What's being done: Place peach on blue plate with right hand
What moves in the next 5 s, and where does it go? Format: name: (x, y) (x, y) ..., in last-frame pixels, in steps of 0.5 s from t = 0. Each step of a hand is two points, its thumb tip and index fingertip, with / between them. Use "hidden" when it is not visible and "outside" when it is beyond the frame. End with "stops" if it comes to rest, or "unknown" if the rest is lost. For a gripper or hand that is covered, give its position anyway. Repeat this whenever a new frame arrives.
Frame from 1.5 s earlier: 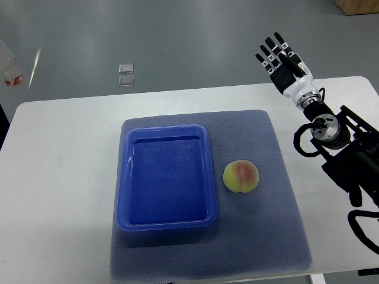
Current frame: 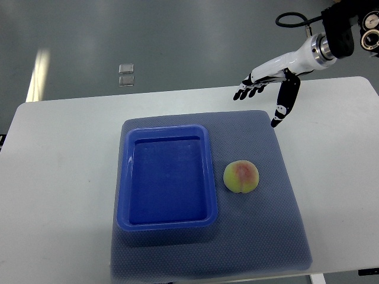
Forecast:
yellow-red peach: (241, 176) (241, 176) (241, 176) (241, 176) (241, 178) (247, 156) (263, 73) (221, 77) (156, 148) (173, 163) (172, 164)
right robot hand: (274, 125)/(235, 98) (261, 146)/(227, 117) (248, 167)/(218, 135) (242, 186)/(215, 152) (242, 194)/(219, 168) (244, 171)/(226, 152) (258, 88)/(239, 67) (216, 93)/(197, 73) (150, 162)/(135, 147) (166, 176)/(153, 162) (206, 115)/(192, 94)

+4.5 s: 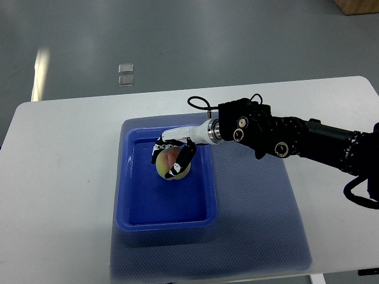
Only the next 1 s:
right robot hand: (166, 176)/(153, 162) (206, 115)/(192, 95) (246, 55)/(232, 27)

